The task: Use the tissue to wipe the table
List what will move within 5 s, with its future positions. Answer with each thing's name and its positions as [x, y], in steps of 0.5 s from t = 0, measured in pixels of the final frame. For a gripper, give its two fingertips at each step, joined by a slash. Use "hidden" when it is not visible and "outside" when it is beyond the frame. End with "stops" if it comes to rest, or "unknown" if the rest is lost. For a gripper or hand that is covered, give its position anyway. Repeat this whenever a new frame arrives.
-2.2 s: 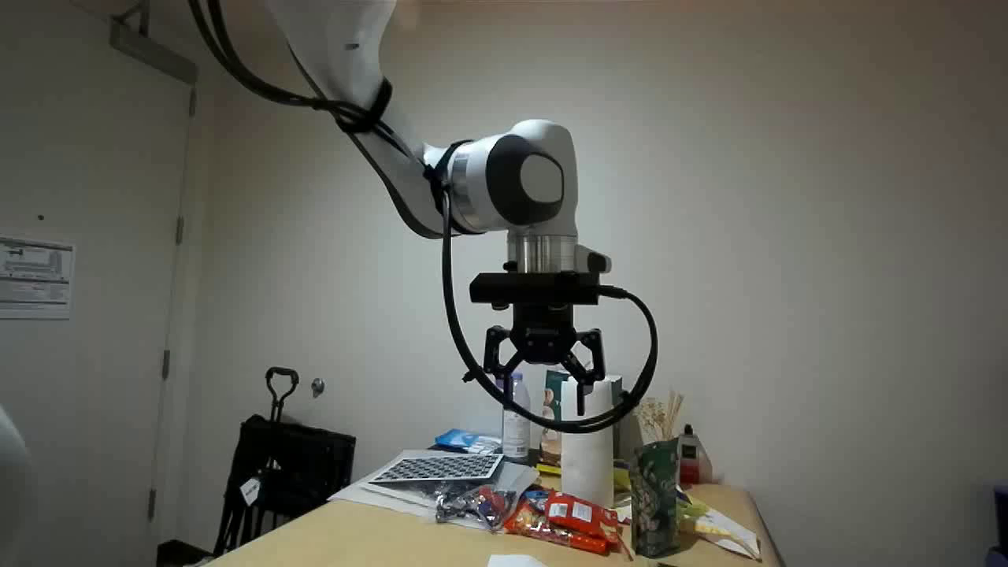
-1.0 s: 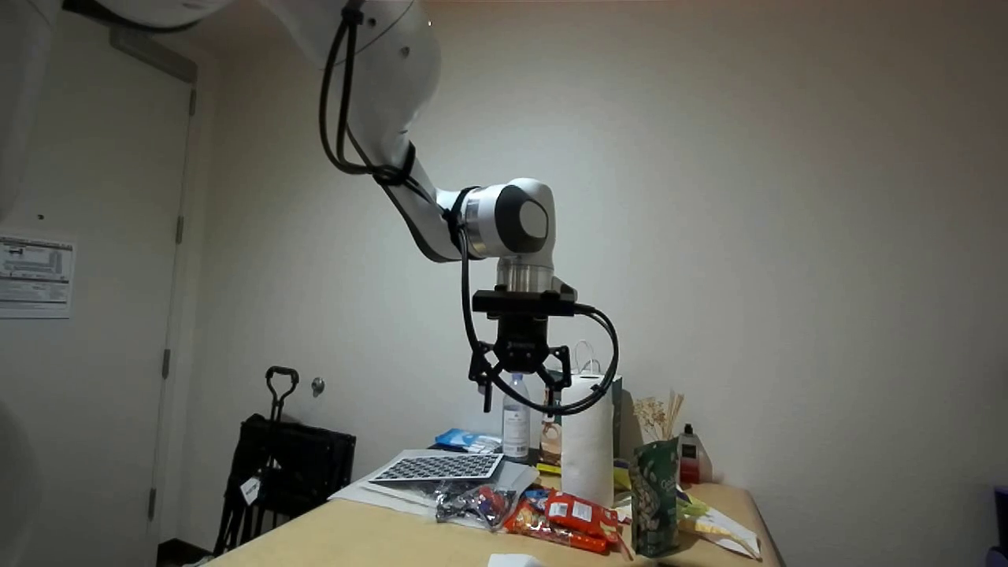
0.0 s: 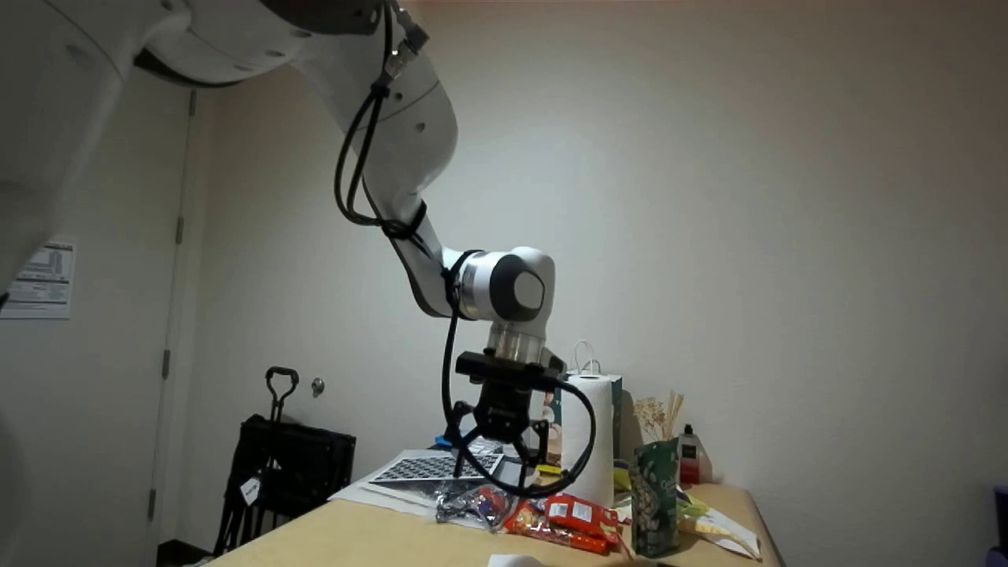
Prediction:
white tissue: [517, 564] [517, 564] [517, 564] [517, 564] [517, 564] [517, 564] [517, 564] [523, 564] [524, 557] [523, 553] [538, 561]
gripper: [518, 494]/[460, 479] [515, 527]/[456, 509] [528, 530]/[472, 517] [521, 536]/[467, 525] [522, 563]/[469, 550] outside outside outside outside [523, 558]/[522, 558] outside

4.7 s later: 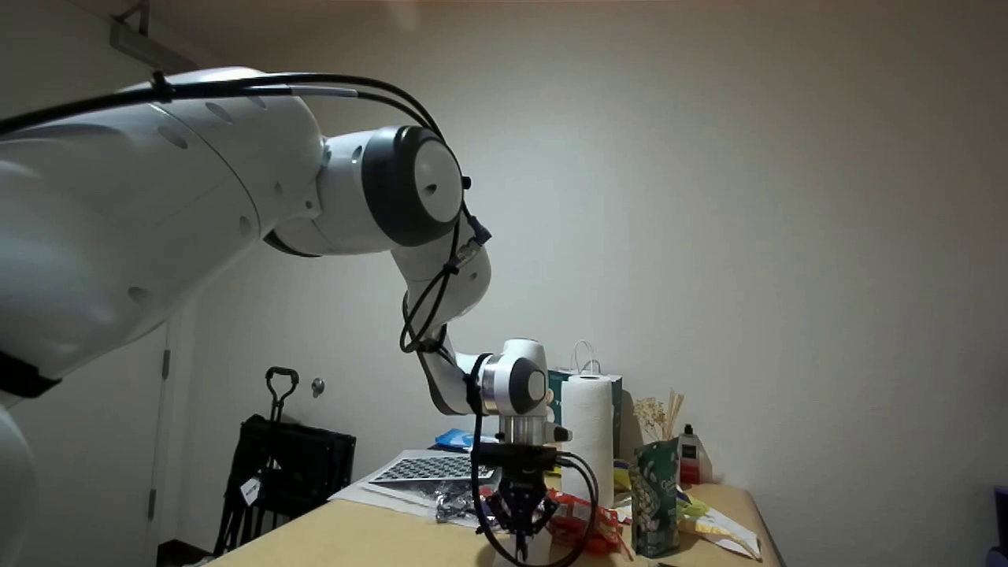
white tissue: [523, 553] [543, 564] hidden hidden hidden hidden hidden hidden hidden hidden hidden
gripper: [523, 559]/[522, 559] outside outside outside outside outside outside outside outside outside outside

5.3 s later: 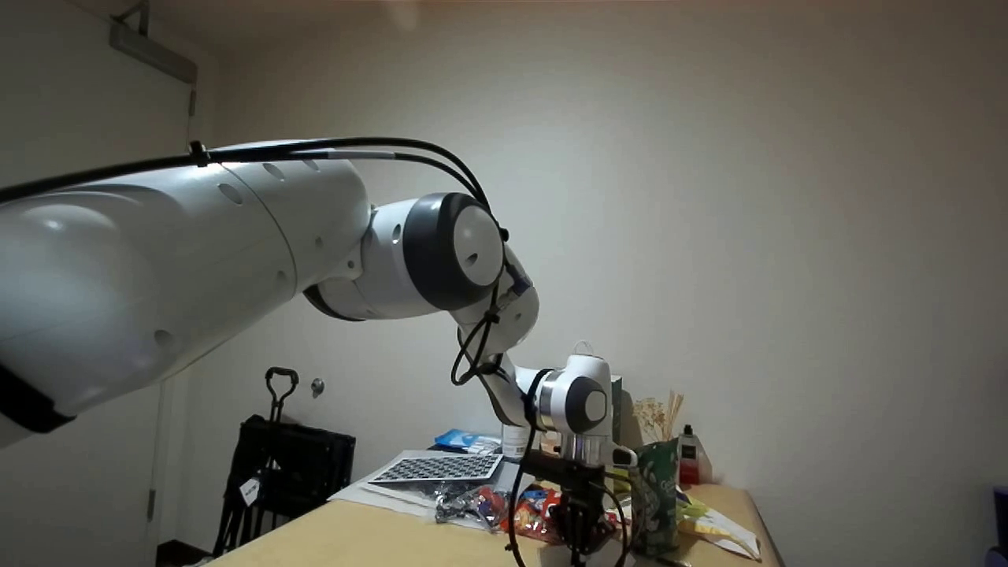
white tissue: [576, 565] [548, 561] [520, 558] [497, 555] [495, 558] [487, 560] [480, 564] [498, 564] [517, 565] [532, 565] hidden
gripper: outside [507, 562]/[506, 562] [501, 561]/[501, 561] [499, 563]/[498, 563] [497, 565]/[496, 565] outside outside outside outside outside outside

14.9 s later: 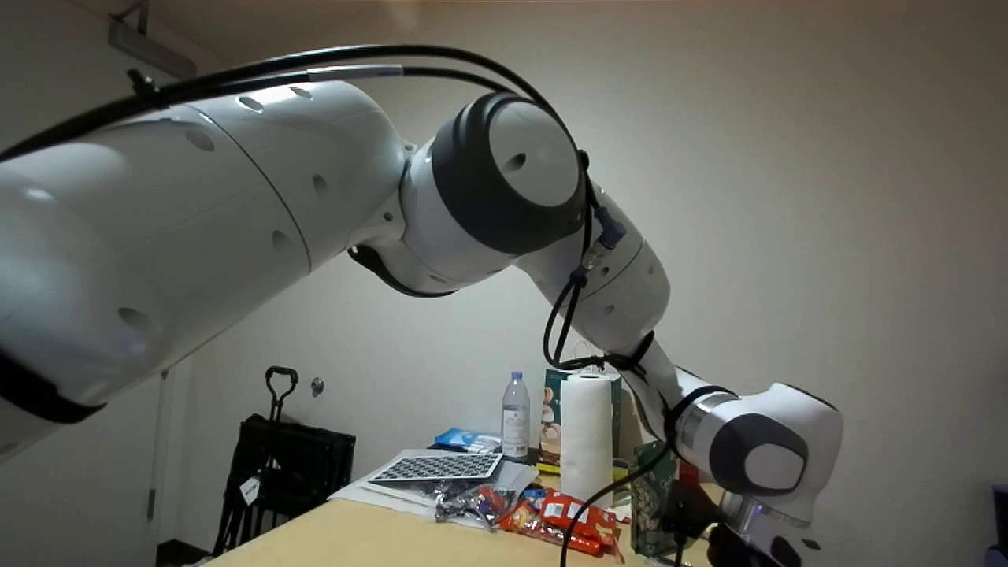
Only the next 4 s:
white tissue: hidden hidden hidden hidden hidden [507, 564] [501, 559] [492, 552] [485, 547]
gripper: outside outside outside outside outside outside outside [499, 558]/[484, 554] [499, 531]/[478, 524]

